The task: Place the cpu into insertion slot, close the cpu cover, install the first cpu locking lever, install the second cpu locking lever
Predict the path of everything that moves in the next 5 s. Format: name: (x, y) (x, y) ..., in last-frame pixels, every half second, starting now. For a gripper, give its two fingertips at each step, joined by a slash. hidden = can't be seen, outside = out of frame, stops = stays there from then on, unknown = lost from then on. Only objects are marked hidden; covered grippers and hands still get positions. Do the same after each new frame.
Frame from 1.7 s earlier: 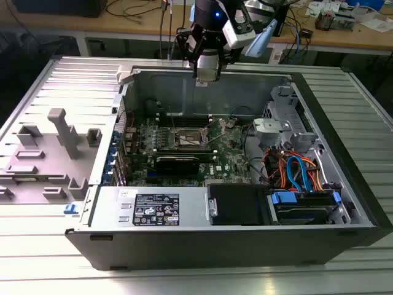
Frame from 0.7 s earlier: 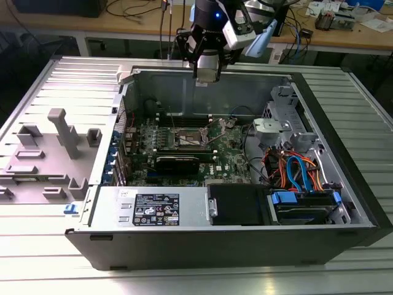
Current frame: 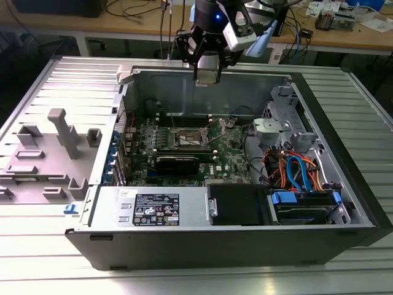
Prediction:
silver CPU chip: (206, 77) (206, 78) (207, 80) (207, 82) (207, 83) (207, 84) (207, 84) (207, 85) stops
gripper: (215, 78)/(196, 77) (215, 80)/(196, 79) (216, 82)/(196, 81) (216, 84)/(196, 82) (216, 85)/(196, 84) (216, 86)/(196, 85) (216, 86)/(196, 85) (216, 86)/(196, 85) (216, 88)/(196, 86) stops

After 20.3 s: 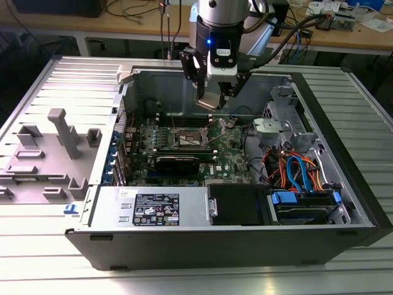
silver CPU chip: (209, 101) (209, 101) (209, 101) (209, 103) (210, 104) (210, 105) (210, 106) (210, 108) (210, 109) stops
gripper: (220, 105)/(201, 98) (220, 105)/(201, 98) (220, 106)/(202, 98) (220, 107)/(202, 98) (220, 109)/(203, 100) (220, 111)/(204, 101) (219, 112)/(205, 102) (219, 113)/(205, 102) (219, 115)/(206, 103) stops

